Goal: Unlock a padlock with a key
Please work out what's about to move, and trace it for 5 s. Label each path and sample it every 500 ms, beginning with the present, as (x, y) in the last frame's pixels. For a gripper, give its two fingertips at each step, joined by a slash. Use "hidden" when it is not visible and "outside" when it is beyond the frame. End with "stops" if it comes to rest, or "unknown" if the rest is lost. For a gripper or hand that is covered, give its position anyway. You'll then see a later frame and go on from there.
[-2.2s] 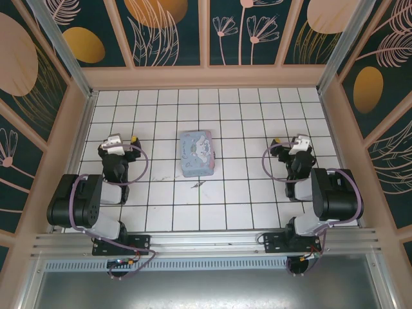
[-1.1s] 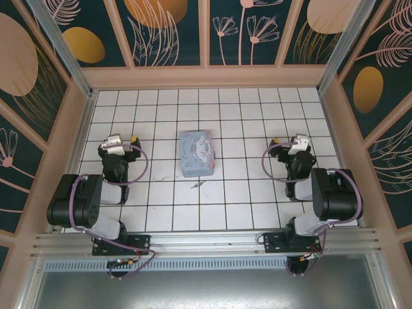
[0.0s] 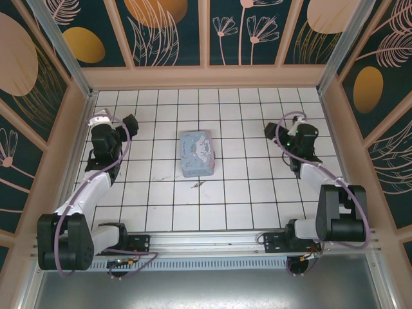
light blue cartoon tin box: (197, 153) (197, 153) (198, 153) (204, 150) (201, 144) (200, 143) (200, 143) (200, 142) (201, 142) stops
small blue padlock: (214, 155) (214, 155) (214, 155) hidden hidden (210, 156) (210, 156) (209, 156) (205, 158) (203, 159) hidden
robot's left gripper: (106, 124)/(127, 113) (151, 128)/(168, 118) (181, 133)/(197, 124) (206, 120)/(220, 111) (190, 90)/(204, 79) (167, 109)/(182, 97) (167, 144)/(181, 132) (178, 143)/(192, 132) (180, 134)/(193, 122) (184, 133)/(196, 122) (178, 131)/(192, 121)
robot's right gripper: (268, 124)/(283, 129) (223, 146)/(236, 149) (208, 161)/(221, 163) (202, 164)/(214, 166) (186, 154)/(197, 156) (212, 125)/(224, 129) (217, 120)/(228, 124) (207, 126)/(218, 130) (208, 136)/(219, 141) (213, 133)/(226, 138) (209, 147)/(222, 146)

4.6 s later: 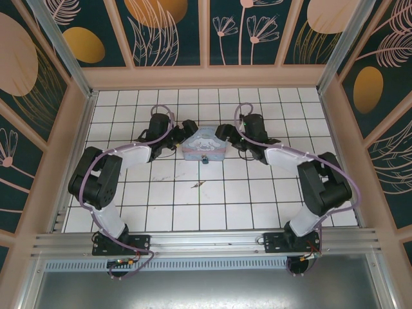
robot's left gripper: (183, 136)/(196, 124) (175, 128)/(189, 118) (163, 137)/(177, 126) (159, 138)/(172, 127) (159, 139)/(172, 128) (159, 140)/(172, 128) (159, 140)/(173, 128) (159, 139)/(172, 128) (150, 138)/(165, 127) (155, 141)/(170, 130) (159, 143)/(174, 133)
robot's right gripper: (216, 130)/(229, 135) (203, 155)/(215, 152) (189, 174)/(198, 169) (187, 177)/(195, 171) (188, 184)/(195, 178) (189, 190)/(197, 183) (190, 190)/(197, 184) (190, 185)/(190, 185) (193, 183)/(193, 183) (197, 180)/(197, 180) (193, 188)/(204, 182)

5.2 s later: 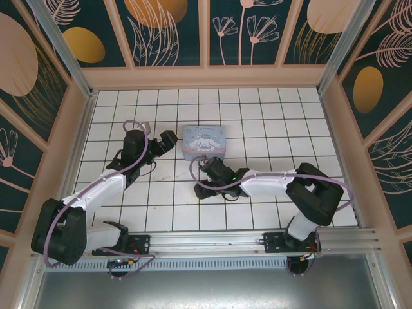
robot's right gripper: (196, 189)/(207, 182) (194, 192)/(203, 187) (197, 188)/(197, 188) (199, 190)/(216, 183) (202, 178)/(223, 176) (191, 189)/(211, 188) (190, 195)/(209, 193) (182, 194)/(200, 193) (182, 186)/(198, 184) (187, 191)/(200, 189) (190, 192)/(198, 190)

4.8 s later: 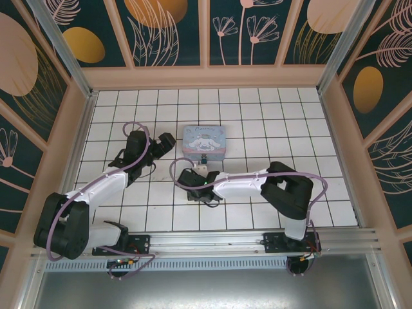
small metal keys: hidden hidden hidden hidden (212, 169) (218, 164) (214, 156) (213, 151) stops
robot's left gripper: (156, 148)/(171, 136) (156, 148)/(171, 136) (156, 148)/(171, 135) (158, 148)/(173, 136) (171, 145)/(182, 134) (197, 143)/(203, 136) (198, 141)/(203, 129) (200, 141)/(204, 130) (210, 142)/(214, 131) (212, 141)/(214, 135) (214, 141)/(215, 138)
robot's right gripper: (189, 191)/(199, 189) (190, 191)/(193, 191) (187, 188)/(187, 188) (195, 190)/(195, 190) (207, 167)/(207, 167) (219, 154)/(219, 154) (214, 148)/(214, 148) stops

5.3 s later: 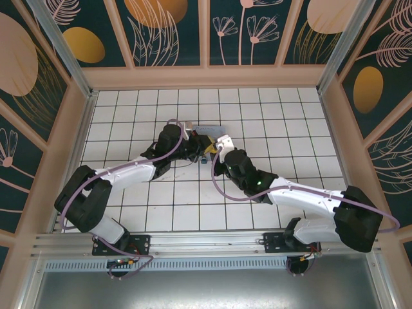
small metal keys: (210, 150) (212, 145) (214, 138) (209, 129) (209, 127) (208, 128) stops
robot's left gripper: (214, 140)/(214, 139) (215, 138)/(215, 138) (215, 130)/(215, 130) (207, 118)/(207, 118) (206, 114)/(206, 114) (205, 117)/(205, 117) stops
robot's right gripper: (211, 148)/(212, 148) (219, 142)/(230, 138) (230, 137)/(237, 137) (228, 129)/(230, 130) (222, 129)/(222, 130) (216, 127)/(216, 127) (210, 126)/(210, 126) (210, 127)/(209, 127) (209, 129)/(208, 130) stops

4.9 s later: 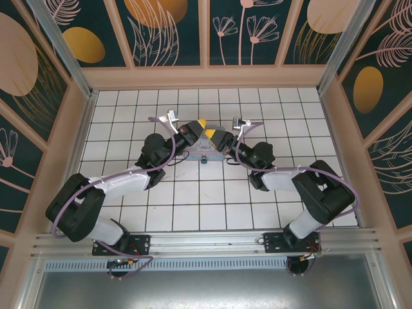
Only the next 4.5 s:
small metal keys: (206, 130) (211, 131) (216, 131) (219, 132) (217, 131) (215, 131) (213, 133) stops
robot's left gripper: (203, 118)/(204, 118) (202, 119)/(202, 119) (193, 120)/(199, 114) (187, 136)/(202, 132) (188, 158)/(205, 157) (193, 159)/(209, 161) (198, 159)/(213, 161) (200, 157)/(215, 159) (202, 155)/(216, 159) (205, 153)/(219, 158)
robot's right gripper: (208, 130)/(207, 130) (208, 130)/(208, 130) (210, 132)/(210, 132) (225, 128)/(225, 128) (218, 128)/(218, 128) (215, 127)/(215, 127) (214, 130)/(214, 130) stops

